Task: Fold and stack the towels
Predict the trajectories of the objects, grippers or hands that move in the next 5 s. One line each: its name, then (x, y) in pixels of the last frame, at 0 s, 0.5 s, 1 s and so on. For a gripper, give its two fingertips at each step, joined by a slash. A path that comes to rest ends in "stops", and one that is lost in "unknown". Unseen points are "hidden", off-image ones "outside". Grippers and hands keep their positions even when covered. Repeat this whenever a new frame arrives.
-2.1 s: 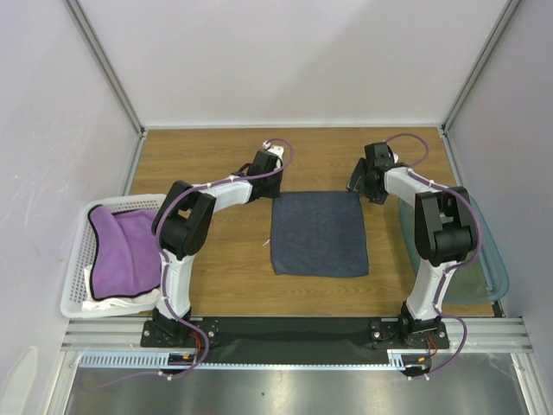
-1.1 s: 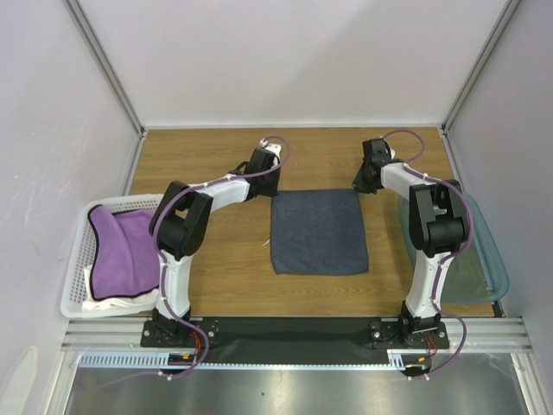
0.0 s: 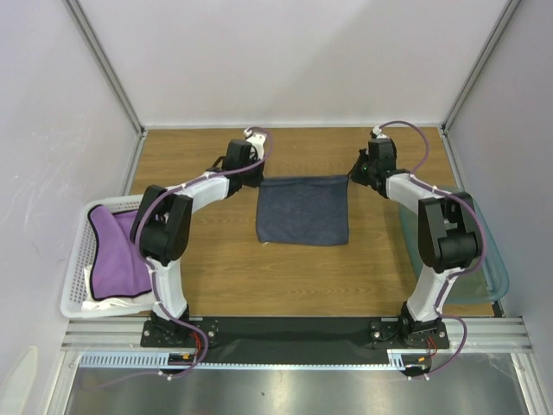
dark blue towel: (303, 210) (303, 216) (303, 221) (303, 224) (303, 227) (302, 228) (301, 229) (299, 230) (298, 230) (295, 231) (293, 231)
robot's left gripper: (262, 178)/(262, 178) (258, 186)/(258, 186) (254, 204)/(254, 204) (256, 216)/(256, 216) (255, 223)/(255, 223) (240, 234)/(254, 235) (242, 210)/(266, 209) (269, 221)/(285, 220) (265, 233)/(281, 233) (256, 232)/(274, 233) (254, 218)/(274, 217)
robot's right gripper: (350, 175)/(350, 175) (352, 187)/(352, 187) (353, 206)/(353, 206) (356, 223)/(356, 223) (354, 234)/(354, 234) (348, 247)/(361, 250) (348, 227)/(357, 230) (336, 238)/(340, 239) (347, 255)/(349, 255) (340, 234)/(341, 234) (326, 248)/(326, 248)

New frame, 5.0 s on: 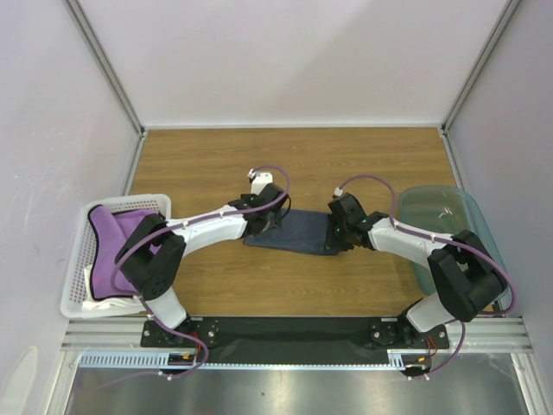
robot's left gripper: (253, 220)/(273, 219) (252, 221)/(270, 218) (247, 220)/(268, 217) (252, 241)/(268, 239) (254, 246)/(269, 244) (249, 243)/(268, 241) (238, 228)/(254, 225) (239, 231)/(255, 228) (239, 232)/(253, 230) (243, 221)/(257, 219) (277, 218)/(287, 216)
robot's right gripper: (326, 247)/(326, 247) (329, 254)/(329, 254) (327, 250)/(327, 250) (320, 221)/(320, 221) (321, 226)/(321, 226) (311, 224)/(311, 224) (305, 225)/(305, 225) (326, 229)/(344, 231) (330, 236)/(345, 239) (331, 236)/(337, 237) (337, 236)/(337, 236)

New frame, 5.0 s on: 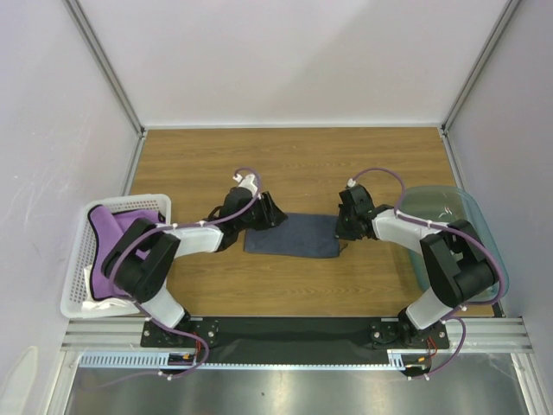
dark blue towel: (292, 234) (291, 234) (287, 233) (282, 232) (276, 232) (273, 232) (267, 234) (264, 235) (262, 235) stops
robot's left gripper: (277, 218)/(287, 216) (287, 227)/(296, 225) (286, 226)/(296, 224) (253, 222)/(265, 219) (238, 239)/(249, 235) (237, 238)/(249, 235) (235, 238)/(246, 234) stops
robot's right gripper: (337, 236)/(337, 236) (331, 227)/(331, 227) (303, 216)/(303, 216) (286, 214)/(286, 214) (270, 219)/(270, 219) (263, 221)/(263, 221) (257, 224)/(257, 224) (252, 226)/(252, 226) (249, 226)/(249, 226) (247, 229)/(247, 229) (243, 227)/(243, 227)

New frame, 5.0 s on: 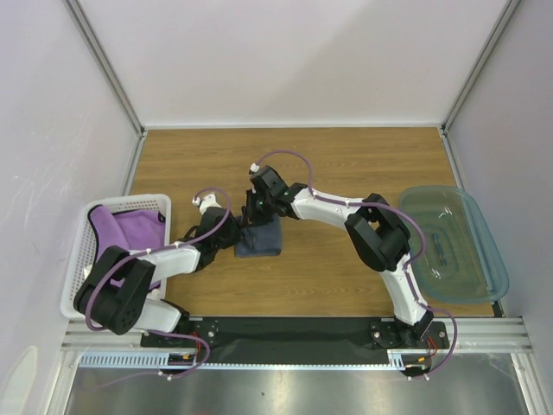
dark blue towel: (258, 235) (258, 235) (257, 234) (257, 233) (257, 234) (255, 235) (256, 237) (256, 237) (258, 237) (294, 236) (357, 236)
robot's left gripper: (235, 234)/(244, 231) (225, 242)/(237, 237) (212, 243)/(224, 237) (242, 224)/(250, 221) (242, 252)/(249, 248) (238, 251)/(246, 247) (225, 226)/(243, 220) (220, 238)/(238, 231) (218, 241)/(236, 234) (219, 238)/(237, 231) (223, 235)/(241, 229)
robot's right gripper: (243, 226)/(243, 226) (238, 229)/(245, 230) (240, 215)/(256, 215) (283, 216)/(287, 216) (273, 222)/(276, 222) (274, 247)/(276, 247) (265, 237)/(284, 236) (268, 230)/(286, 229) (272, 232)/(274, 232) (313, 221)/(313, 221) (382, 216)/(382, 216)

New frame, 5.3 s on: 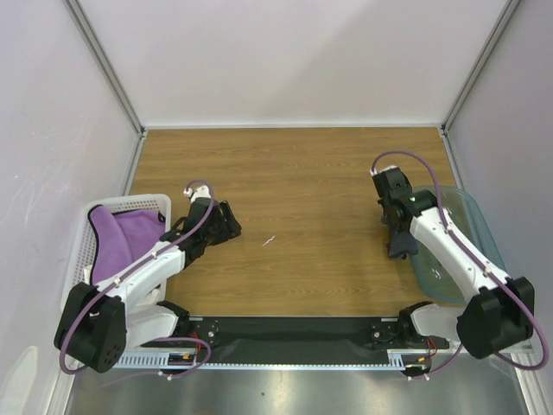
dark blue towel: (400, 235) (409, 221) (420, 228) (424, 217) (421, 208) hidden hidden hidden (423, 239) stops
robot's left gripper: (221, 233)/(239, 227) (218, 232)/(237, 224) (216, 232)/(235, 224) (214, 231)/(234, 224) (213, 235)/(233, 227) (212, 234)/(234, 227) (210, 233)/(232, 226) (210, 232)/(232, 225) (209, 232)/(232, 225) (210, 226)/(232, 219) (211, 228)/(233, 221)
robot's right gripper: (410, 222)/(410, 222) (437, 207)/(437, 207) (439, 213)/(439, 213) (438, 190)/(438, 190) (432, 204)/(432, 204) (478, 199)/(478, 199) (489, 205)/(489, 205) (458, 215)/(458, 215) (427, 231)/(427, 231) (411, 224)/(442, 219) (460, 221)/(473, 232)

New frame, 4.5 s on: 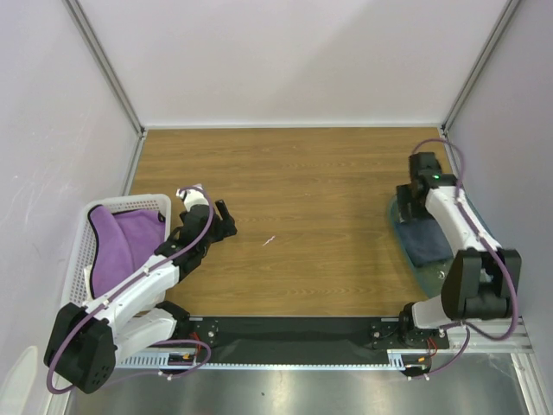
robot's left gripper: (210, 226)/(232, 219) (211, 228)/(233, 222) (210, 227)/(233, 221) (213, 215)/(234, 207) (203, 192)/(229, 181) (125, 226)/(141, 198) (129, 265)/(133, 237) (126, 265)/(129, 237) (125, 264)/(127, 237) (120, 264)/(123, 237) (127, 264)/(133, 247)
robot's right gripper: (414, 222)/(446, 219) (460, 223)/(469, 231) (441, 229)/(442, 230) (440, 234)/(442, 236) (435, 164)/(462, 182) (349, 177)/(376, 180) (341, 185)/(367, 192) (360, 190)/(383, 204) (367, 193)/(391, 206) (379, 186)/(404, 200) (379, 174)/(403, 188)

